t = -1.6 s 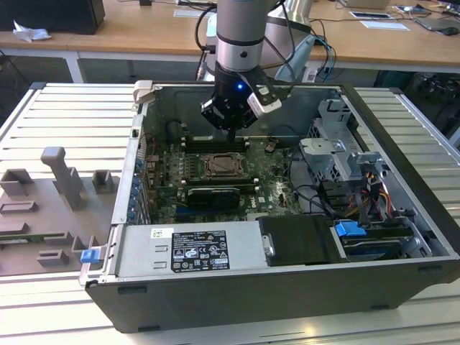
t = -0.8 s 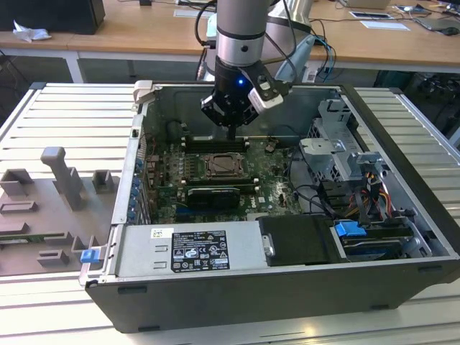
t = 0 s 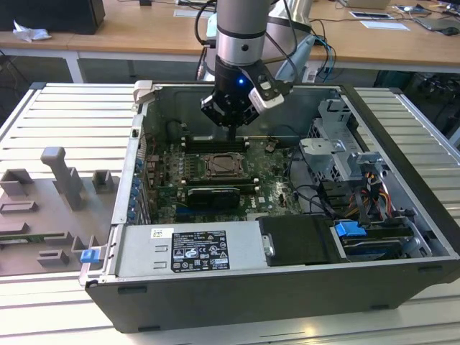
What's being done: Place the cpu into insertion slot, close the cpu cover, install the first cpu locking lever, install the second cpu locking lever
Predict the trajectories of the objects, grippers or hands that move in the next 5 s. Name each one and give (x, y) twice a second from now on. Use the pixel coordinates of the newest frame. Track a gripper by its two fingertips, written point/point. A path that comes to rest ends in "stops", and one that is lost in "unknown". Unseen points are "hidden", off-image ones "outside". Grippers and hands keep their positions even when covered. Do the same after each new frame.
gripper: (232, 141)/(231, 141) (232, 137)/(232, 137) (233, 145)/(233, 145) (233, 146)/(232, 146) (233, 146)/(232, 146) (233, 147)/(233, 147) (233, 147)/(233, 147) (233, 148)/(233, 148) (233, 152)/(232, 152) (233, 156)/(233, 156) (233, 156)/(233, 156)

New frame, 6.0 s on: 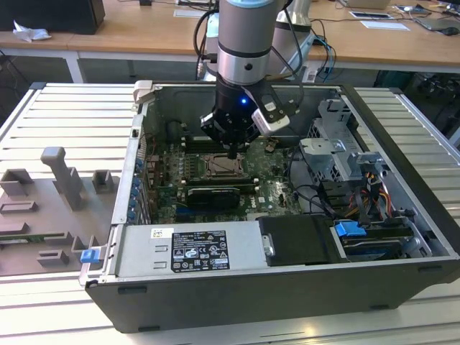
gripper: (233, 158)/(233, 158) (233, 159)/(233, 159) (233, 161)/(232, 162) (230, 164)/(230, 164) (228, 167)/(227, 167) (221, 169)/(221, 169) (220, 171)/(219, 171) (217, 173)/(217, 173) stops

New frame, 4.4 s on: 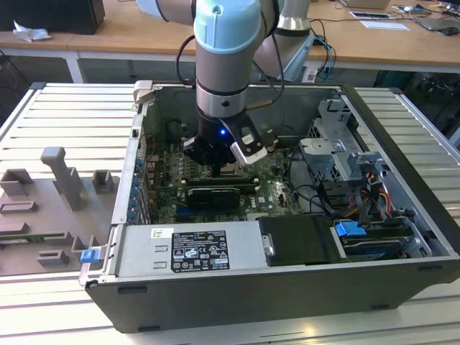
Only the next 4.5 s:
gripper: (217, 176)/(217, 176) (216, 176)/(215, 176) (211, 177)/(211, 177) (208, 179)/(208, 179) (206, 180)/(206, 180) (206, 180)/(206, 180) (206, 179)/(205, 179) (205, 179)/(204, 179) (204, 178)/(204, 178) (204, 174)/(204, 174)

